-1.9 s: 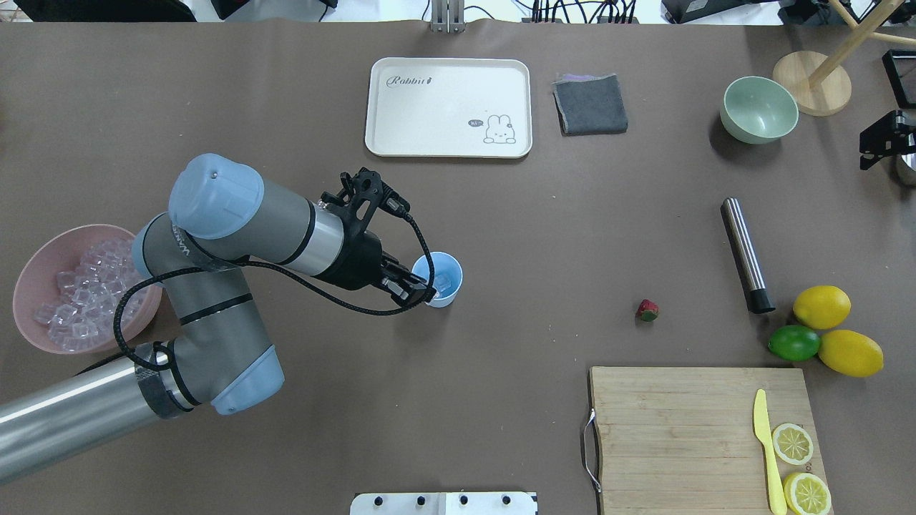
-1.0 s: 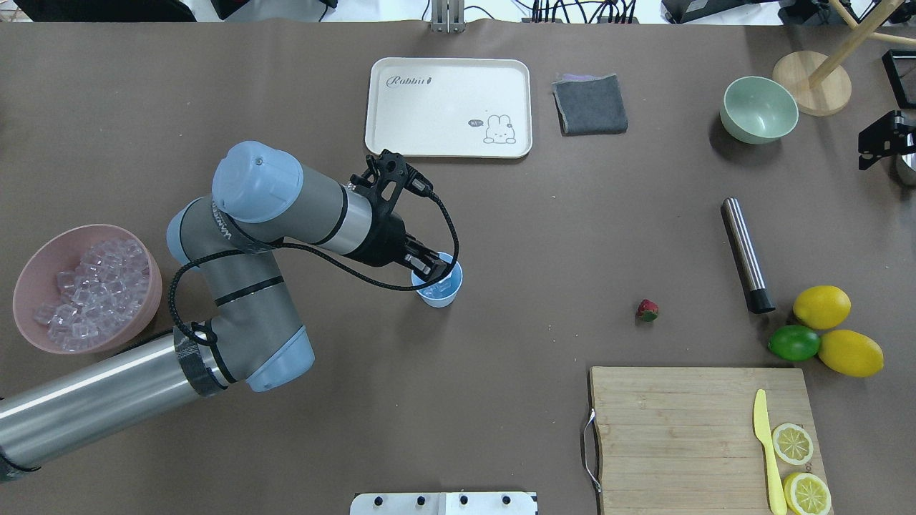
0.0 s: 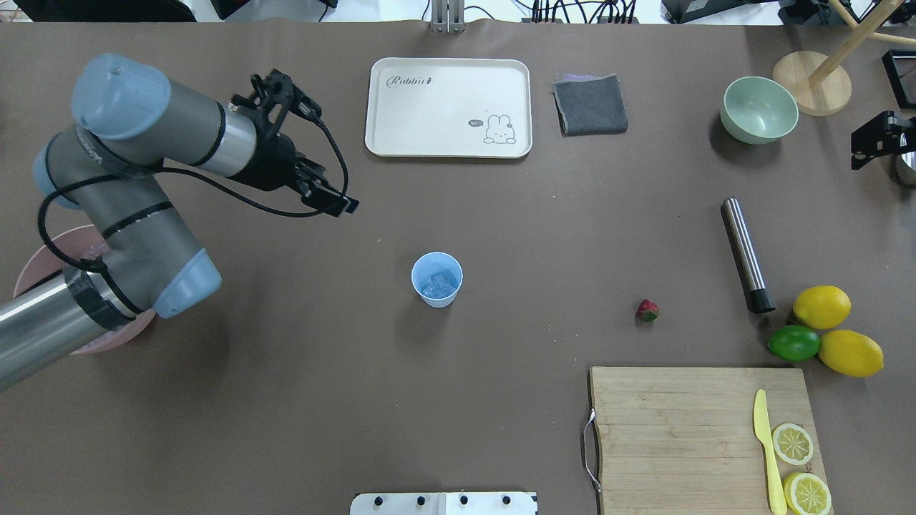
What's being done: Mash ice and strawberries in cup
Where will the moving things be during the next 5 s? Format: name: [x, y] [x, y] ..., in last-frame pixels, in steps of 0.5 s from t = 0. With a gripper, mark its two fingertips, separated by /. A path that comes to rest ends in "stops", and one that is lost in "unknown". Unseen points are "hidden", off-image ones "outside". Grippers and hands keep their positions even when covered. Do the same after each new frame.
robot's left gripper: [328, 178]/[359, 210] [218, 113]/[252, 147] [86, 56]/[127, 98] outside/[11, 74] outside outside outside outside outside outside outside
robot's right gripper: [863, 167]/outside [848, 165]/outside [824, 155]/[890, 158] [780, 123]/[843, 125] [716, 121]/[776, 124] [657, 171]/[714, 174] [634, 225]/[691, 229] [625, 277]/[680, 276] [621, 305]/[675, 303] [626, 313]/[674, 310] [630, 312]/[663, 310]

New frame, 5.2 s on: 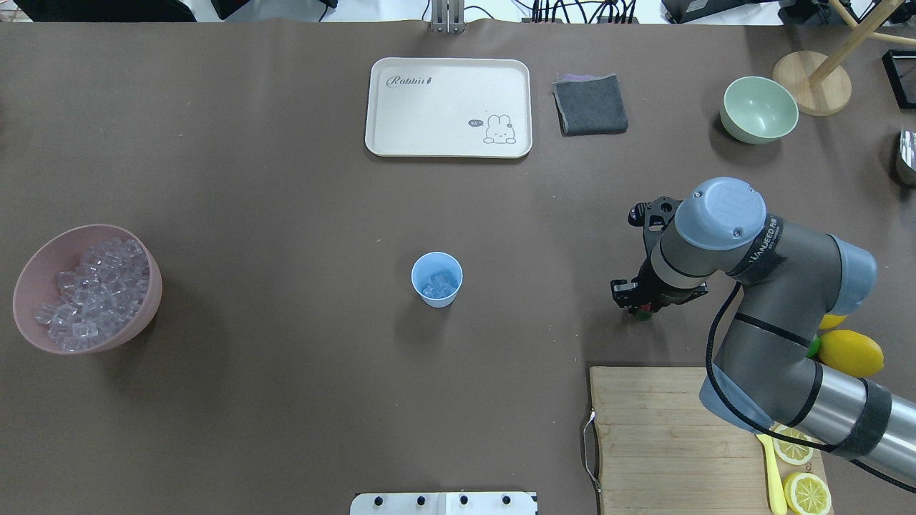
red strawberry: [644, 309] [638, 270] [603, 204] [557, 170] [508, 182] [462, 216] [439, 243] [433, 258] [434, 267] [436, 271] [438, 273]
robot's right gripper: [632, 311]/[655, 310] [634, 273]/[652, 273] [594, 198]/[614, 198] [550, 160]/[569, 157] [494, 177]/[512, 172] [451, 216]/[469, 210] [435, 240]/[453, 233] [430, 255]/[448, 248] [422, 262]/[457, 247] [431, 231]/[482, 209] [514, 173]/[564, 159]

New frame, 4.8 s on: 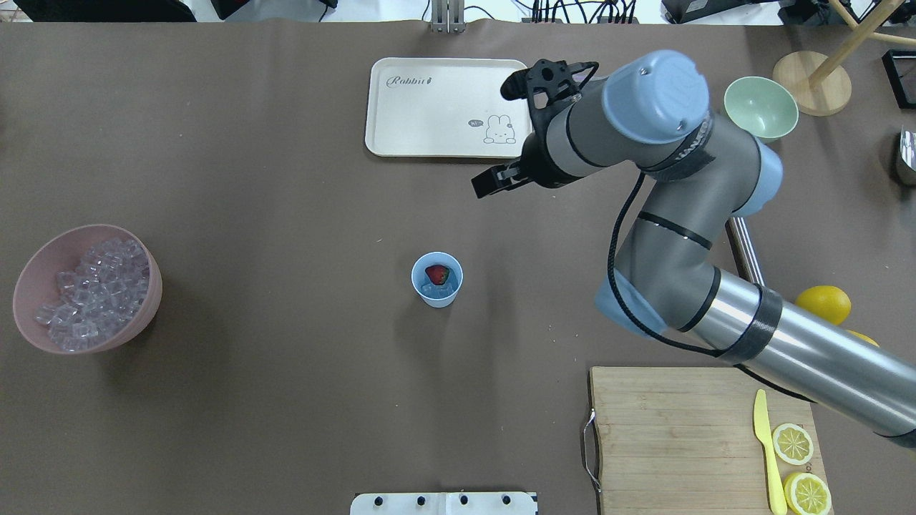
steel muddler with black tip: [747, 255] [747, 255] [747, 255] [747, 255] [747, 255] [747, 255] [747, 255] [746, 245] [744, 230] [742, 216] [712, 186]
robot's right gripper: [482, 191]/[533, 174] [570, 143]/[621, 134] [671, 150]/[724, 147] [731, 181]/[785, 178] [734, 204]/[787, 200] [721, 219]/[772, 217] [722, 226]/[773, 223] [721, 233]/[765, 230] [732, 235]/[749, 234] [733, 210]/[748, 209] [718, 155]/[734, 154]

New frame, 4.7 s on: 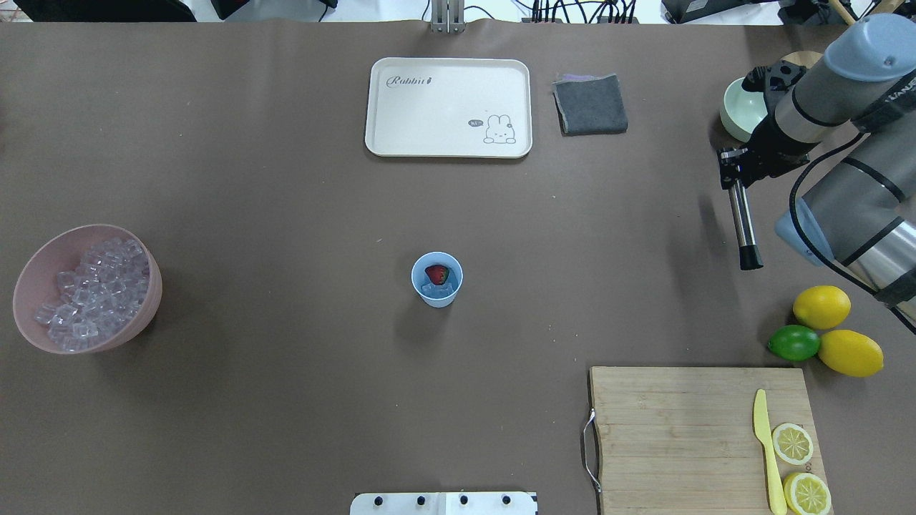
steel muddler with black tip: [741, 210] [694, 172] [647, 133] [600, 94] [511, 133] [461, 184] [457, 196] [453, 208] [448, 218] [442, 226] [436, 234]
robot's right gripper: [728, 188]/[744, 188] [708, 135]/[724, 133] [670, 88]/[688, 85] [590, 61]/[607, 59] [497, 107]/[515, 104] [451, 157]/[471, 153] [446, 189]/[467, 183] [446, 189]/[467, 184] [435, 196]/[456, 191] [422, 204]/[442, 199] [423, 215]/[443, 210]

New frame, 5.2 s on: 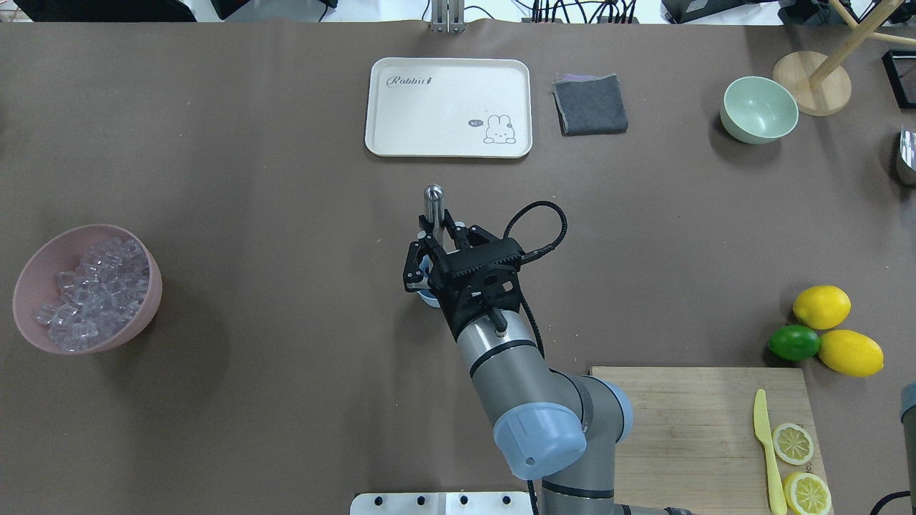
steel muddler with black tip: [434, 237] [433, 231] [433, 224] [432, 216] [432, 215] [432, 226] [432, 233] [431, 237] [431, 230] [444, 204] [463, 171]
robot's right gripper: [423, 219]/[442, 214] [423, 224]/[442, 219] [417, 212]/[436, 207] [419, 191]/[439, 187] [420, 194]/[439, 189] [419, 207]/[438, 202] [421, 213]/[440, 207] [420, 219]/[439, 214] [418, 216]/[437, 210] [418, 183]/[438, 178] [440, 142]/[460, 136]

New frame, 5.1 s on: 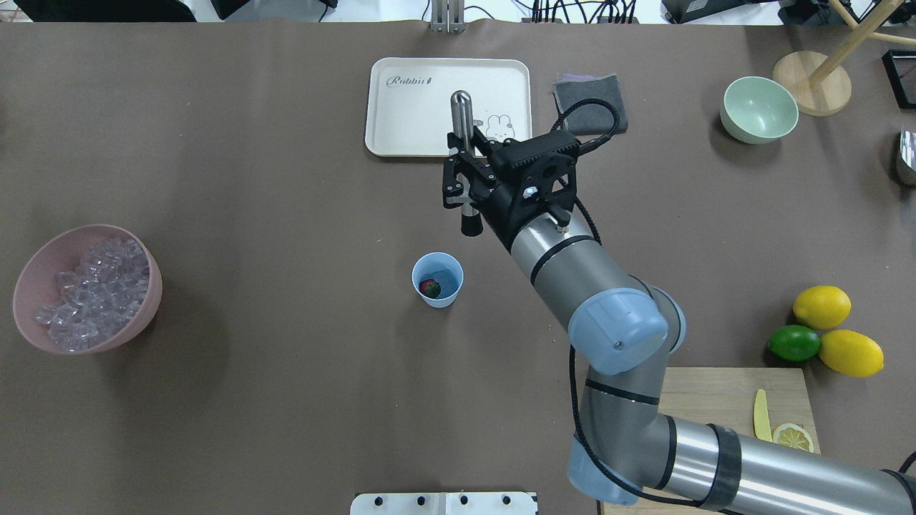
steel muddler with black tip: [467, 164] [549, 142] [629, 134] [692, 147] [734, 174] [742, 207] [733, 237] [734, 242] stops
robot's right gripper: [455, 136]/[474, 131] [539, 114]/[556, 110] [628, 99]/[643, 97] [702, 118]/[716, 119] [732, 145]/[747, 147] [731, 184]/[746, 186] [718, 214]/[733, 215] [725, 222]/[740, 222] [724, 223]/[747, 222] [738, 198]/[783, 199] [818, 147]/[871, 151]

